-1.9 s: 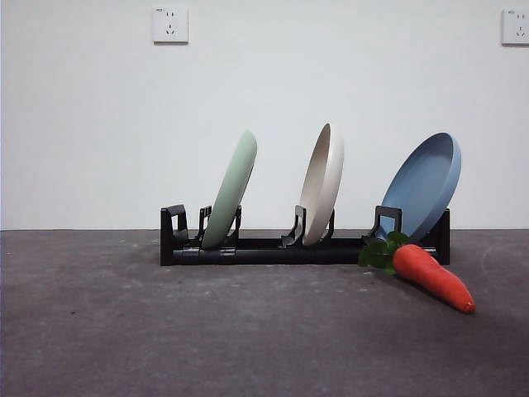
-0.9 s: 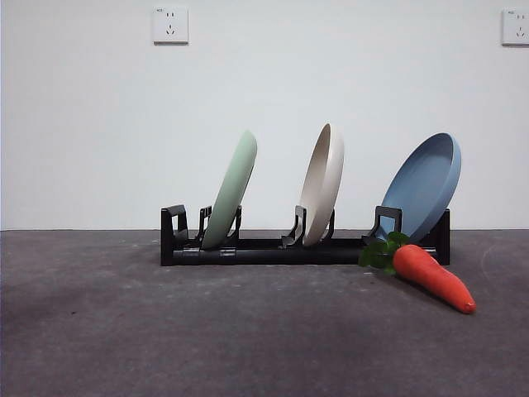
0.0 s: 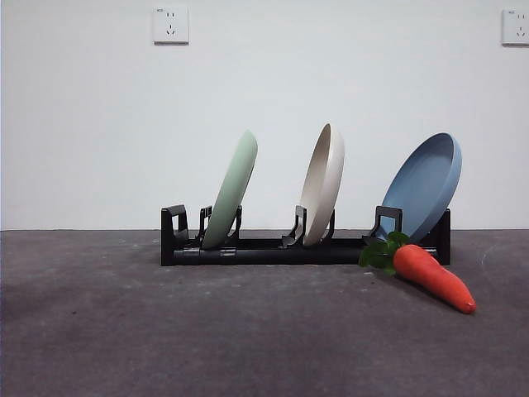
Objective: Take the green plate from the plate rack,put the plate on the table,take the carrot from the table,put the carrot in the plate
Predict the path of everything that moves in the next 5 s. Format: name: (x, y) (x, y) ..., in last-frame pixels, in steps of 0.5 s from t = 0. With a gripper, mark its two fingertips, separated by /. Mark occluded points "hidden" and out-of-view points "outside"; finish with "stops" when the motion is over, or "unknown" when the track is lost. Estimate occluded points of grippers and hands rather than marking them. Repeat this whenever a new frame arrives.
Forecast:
green plate: (231, 189) (231, 189) (231, 189) (231, 189) (231, 181) (224, 119) (228, 125) (249, 225) (268, 288) stops
left gripper: outside (126, 14)/(169, 0) (214, 115)/(263, 99) (229, 163)/(265, 159) (232, 159)/(255, 161) (222, 88)/(240, 92) (232, 101)/(246, 109) (257, 220)/(265, 237) (266, 266)/(280, 287) (298, 145)/(326, 161) outside
right gripper: outside outside outside outside outside outside outside outside outside (444, 118)/(516, 154) (391, 253)/(455, 259)

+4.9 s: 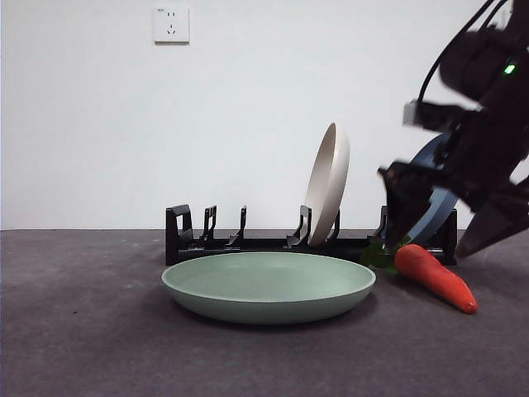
orange carrot with green leaves: (420, 270) (424, 268) (373, 242) (267, 230) (252, 270) stops
right gripper: (388, 249)/(457, 256) (404, 268)/(444, 266) (353, 242)/(388, 239) (251, 230)/(289, 228) (260, 211)/(312, 222) (302, 86)/(374, 127) outside outside outside outside outside

